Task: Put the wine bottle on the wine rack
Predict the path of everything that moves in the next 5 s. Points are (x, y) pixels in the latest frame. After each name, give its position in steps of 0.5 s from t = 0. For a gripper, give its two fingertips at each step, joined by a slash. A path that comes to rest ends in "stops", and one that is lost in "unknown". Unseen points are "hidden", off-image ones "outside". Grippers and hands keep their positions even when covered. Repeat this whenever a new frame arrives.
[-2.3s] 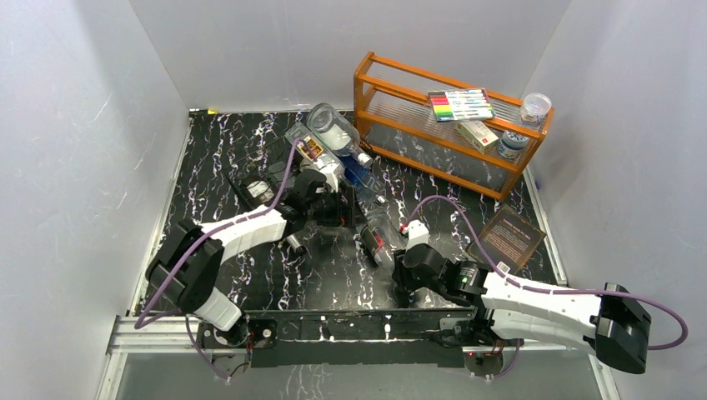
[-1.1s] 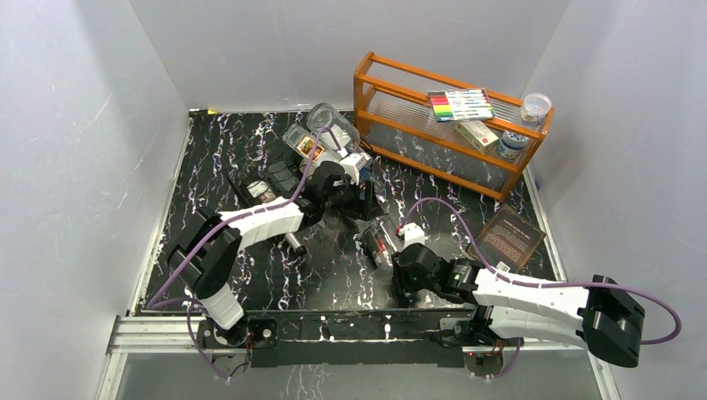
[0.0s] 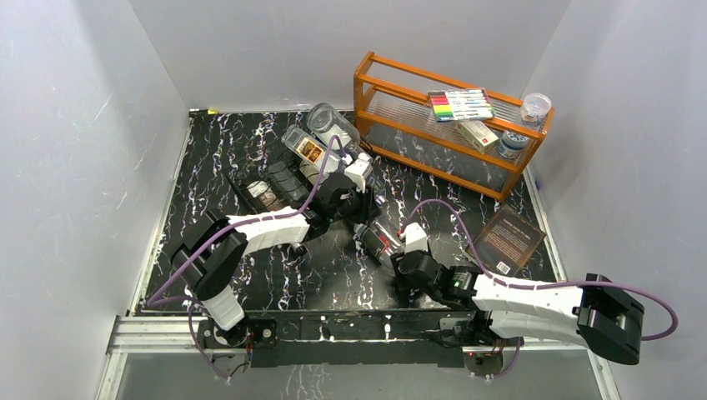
clear wine bottle with red-marked dark label: (382, 245) (380, 246) (378, 246) (375, 244) (373, 242) (374, 243) (376, 245) (378, 241) (375, 244) (366, 251) (360, 252)
robot's left gripper: (372, 211)/(380, 213) (370, 210)/(379, 214) (365, 214)/(375, 218) (365, 213)/(373, 216) (363, 210)/(371, 212) (362, 212)/(372, 216) (356, 216)/(375, 222) (355, 215)/(380, 224) (348, 216)/(375, 223) (322, 208)/(354, 212) (315, 208)/(347, 210)
robot's right gripper: (397, 270)/(414, 263) (393, 272)/(406, 266) (390, 274)/(409, 267) (383, 274)/(403, 264) (381, 270)/(400, 261) (385, 271)/(401, 263) (390, 269)/(402, 262) (390, 259)/(400, 254) (386, 279)/(396, 274) (377, 281)/(387, 276) (375, 281)/(390, 274)

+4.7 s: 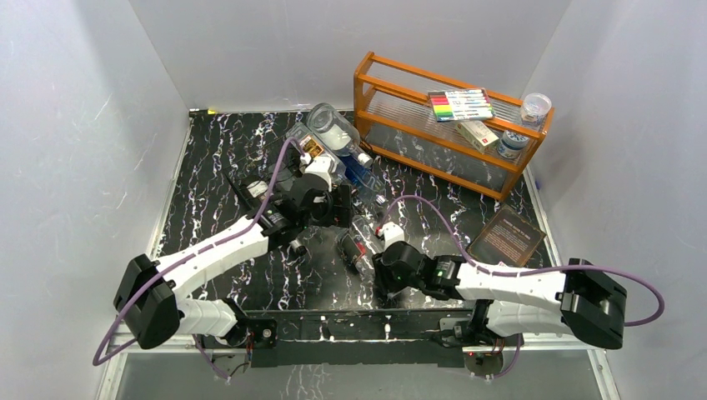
clear wine bottle with red-marked dark label: (360, 254) (359, 250) (361, 242) (365, 241) (367, 243) (368, 248) (367, 252) (365, 254) (360, 242) (339, 218) (305, 191)
robot's left gripper: (321, 208)/(353, 211) (315, 208)/(347, 210) (313, 209)/(345, 211) (307, 206)/(339, 207) (320, 208)/(350, 208) (345, 222)/(365, 224) (353, 222)/(362, 223) (353, 228)/(361, 229) (346, 209)/(354, 210) (313, 173)/(325, 173) (280, 143)/(292, 141)
robot's right gripper: (376, 281)/(387, 275) (375, 281)/(390, 274) (378, 275)/(388, 270) (385, 272)/(394, 266) (385, 271)/(394, 264) (383, 274)/(392, 268) (384, 278)/(393, 271) (388, 281)/(397, 273) (379, 267)/(387, 259) (343, 239)/(352, 231) (311, 206)/(320, 199)

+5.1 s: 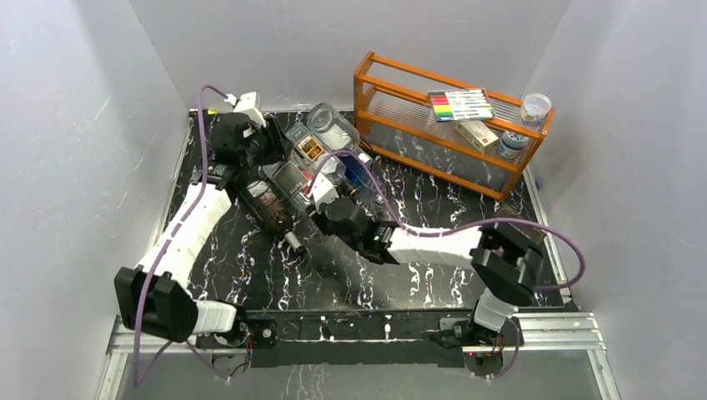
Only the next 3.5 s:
clear wine bottle with red-marked dark label: (295, 183) (288, 175) stops
robot's left gripper: (282, 147)/(294, 145) (272, 135)/(286, 132) (242, 137)/(267, 129) (228, 143)/(262, 136) (195, 162)/(236, 158) (165, 168)/(211, 161) (168, 171)/(213, 165) (183, 172)/(226, 168)
robot's right gripper: (314, 212)/(323, 204) (301, 192)/(310, 185) (286, 182)/(305, 168) (283, 168)/(310, 152) (371, 162)/(409, 152) (435, 155)/(478, 149) (443, 162)/(486, 155) (433, 171)/(473, 162)

